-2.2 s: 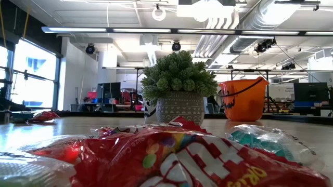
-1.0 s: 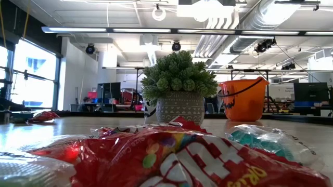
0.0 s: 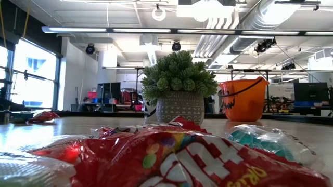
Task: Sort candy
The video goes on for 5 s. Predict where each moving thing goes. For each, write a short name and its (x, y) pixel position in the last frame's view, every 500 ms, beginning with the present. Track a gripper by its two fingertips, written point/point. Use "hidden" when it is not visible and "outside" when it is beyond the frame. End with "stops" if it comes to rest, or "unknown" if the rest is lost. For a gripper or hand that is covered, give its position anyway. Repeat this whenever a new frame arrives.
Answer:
teal candy in clear wrapper: (270, 145) (270, 145) (270, 145) (270, 145) (270, 145) (270, 145) (270, 145) (270, 145) (266, 138) (270, 143) (249, 91)
robot's right gripper: outside outside outside outside outside outside/(299, 2) (297, 41)/(307, 60) (232, 55)/(266, 103) (242, 114)/(275, 144) (267, 137)/(289, 152) (278, 140)/(279, 141)

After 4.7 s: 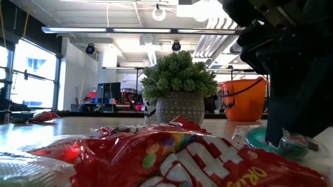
teal candy in clear wrapper: (277, 144) (231, 55) hidden hidden hidden hidden hidden hidden hidden hidden hidden
robot's right gripper: (277, 144)/(283, 148) (249, 82)/(249, 83) outside outside outside outside outside outside outside outside outside/(255, 31)

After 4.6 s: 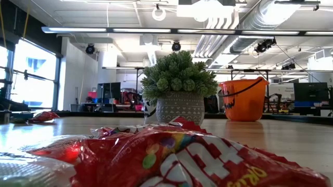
red candy in clear wrapper: (65, 150) (65, 150) (65, 150) (65, 150) (65, 150) (65, 150) (63, 149) (65, 146) (67, 142) stops
robot's right gripper: outside (240, 13)/(255, 48) (207, 101)/(218, 117) (185, 110)/(196, 123) (186, 111)/(198, 124) (179, 133)/(196, 147) (188, 144)/(190, 146) (160, 94)/(160, 94) outside outside outside

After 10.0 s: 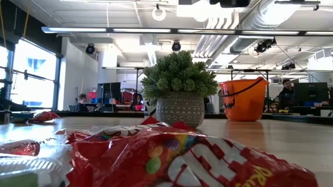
robot's left gripper: outside outside outside outside (82, 27)/(70, 17) (82, 89)/(63, 85) (98, 96)/(78, 95) (97, 96)/(78, 93) (114, 95)/(98, 93) (109, 126)/(94, 129) (100, 130)/(84, 132)

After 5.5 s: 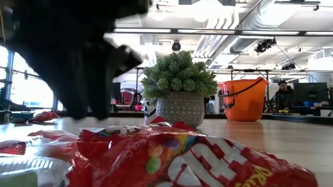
red candy in clear wrapper: (58, 143) (58, 143) (58, 147) (75, 104) hidden hidden hidden hidden hidden hidden hidden
red Skittles packet: (184, 162) (184, 162) (184, 162) (192, 163) (195, 163) stops
robot's left gripper: (99, 119)/(81, 118) (51, 119)/(20, 120) (70, 147)/(46, 152) (72, 131)/(70, 131) (56, 13)/(56, 13) outside outside outside (89, 7)/outside (112, 93)/(94, 92) (145, 113)/(133, 116)

